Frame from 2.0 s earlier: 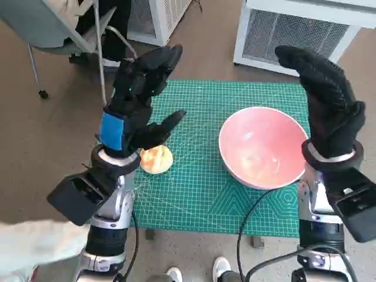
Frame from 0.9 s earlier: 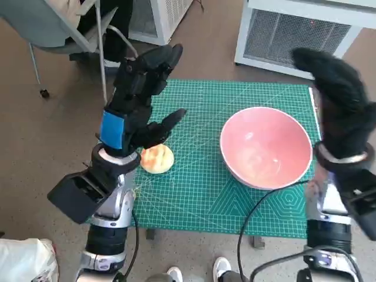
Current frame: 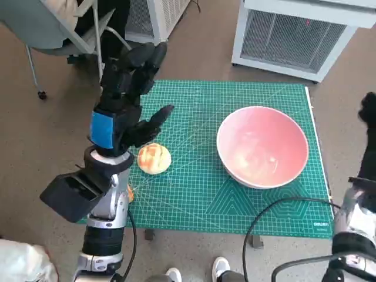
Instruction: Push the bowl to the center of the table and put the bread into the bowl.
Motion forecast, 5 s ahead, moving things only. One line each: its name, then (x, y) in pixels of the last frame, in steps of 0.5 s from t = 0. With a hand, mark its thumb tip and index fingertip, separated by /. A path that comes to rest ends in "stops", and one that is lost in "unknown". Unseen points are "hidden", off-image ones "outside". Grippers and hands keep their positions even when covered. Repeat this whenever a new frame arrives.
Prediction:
pink bowl: (264, 148) (263, 148) (254, 146) (234, 143) (218, 137) stops
long bread roll: (116, 184) (116, 184) (116, 184) (116, 184) (116, 184) (116, 184) (116, 184) (116, 184) (116, 184) (116, 183) (109, 174)
left robot hand: (172, 107)/(163, 45) (164, 110)/(154, 50) (154, 115)/(143, 57) (140, 122)/(127, 64) (129, 133)/(115, 72) (103, 161)/(112, 106) (94, 181)/(117, 134) (91, 197)/(125, 160) (99, 207)/(135, 176) (107, 201)/(137, 181) (100, 191)/(129, 174)
right robot hand: (375, 122)/(365, 98) (367, 128)/(337, 115) (330, 123)/(305, 115) (305, 110)/(280, 104) (292, 92)/(268, 88) (318, 67)/(272, 54) (339, 79)/(275, 50) (358, 105)/(276, 59) (359, 113)/(274, 63) (359, 118)/(274, 68) (359, 120)/(273, 70)

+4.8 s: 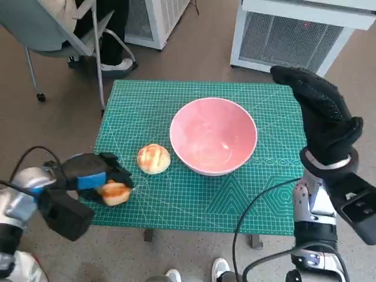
long bread roll: (111, 185) (105, 152) (162, 109) (191, 104) (201, 125) (213, 140) (223, 145) (224, 145) (220, 146) stops
left robot hand: (103, 203)/(132, 186) (92, 167)/(125, 149) (151, 128)/(186, 104) (181, 122)/(214, 100) (190, 139)/(222, 123) (197, 142)/(229, 111) (185, 128)/(201, 73) (156, 123)/(149, 55) (142, 131)/(131, 60) (142, 139)/(136, 66) (155, 137)/(147, 73)
right robot hand: (358, 120)/(273, 70) (359, 120)/(274, 70) (362, 120)/(275, 71) (366, 122)/(278, 73) (371, 126)/(282, 74) (373, 129)/(285, 76) (375, 132)/(288, 78) (375, 134)/(293, 78) (375, 132)/(294, 74) (375, 129)/(292, 70) (375, 128)/(292, 70)

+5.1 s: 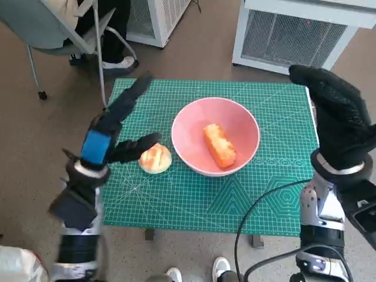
round bread bun: (156, 158) (156, 158) (156, 158) (157, 158) (161, 156) (157, 155) (151, 140) (141, 116) (160, 105) (202, 109) (197, 133)
left robot hand: (159, 136)/(149, 75) (154, 152)/(157, 102) (154, 156)/(157, 113) (155, 158)/(158, 123) (157, 157)/(165, 126) (156, 157)/(165, 134) (146, 143)/(159, 123) (138, 122)/(147, 98) (156, 113)/(166, 87) (197, 117)/(212, 95) (197, 132)/(219, 95)
right robot hand: (375, 127)/(291, 70) (375, 127)/(291, 69) (375, 126)/(290, 70) (375, 125)/(289, 71) (375, 125)/(288, 71) (373, 126)/(286, 72) (372, 125)/(285, 73) (372, 127)/(285, 75) (372, 129)/(285, 76) (373, 129)/(286, 75) (375, 132)/(289, 74)

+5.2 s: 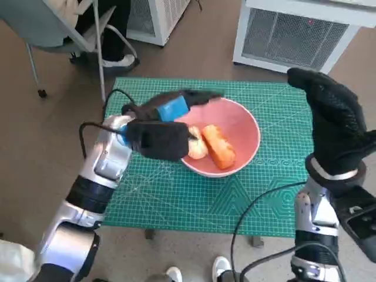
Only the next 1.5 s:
round bread bun: (195, 143) (205, 153) stops
left robot hand: (197, 138)/(222, 95) (208, 118)/(216, 58) (184, 104)/(170, 32) (181, 109)/(167, 33)
right robot hand: (375, 133)/(290, 73) (375, 127)/(292, 66) (375, 108)/(298, 47) (375, 98)/(294, 37)

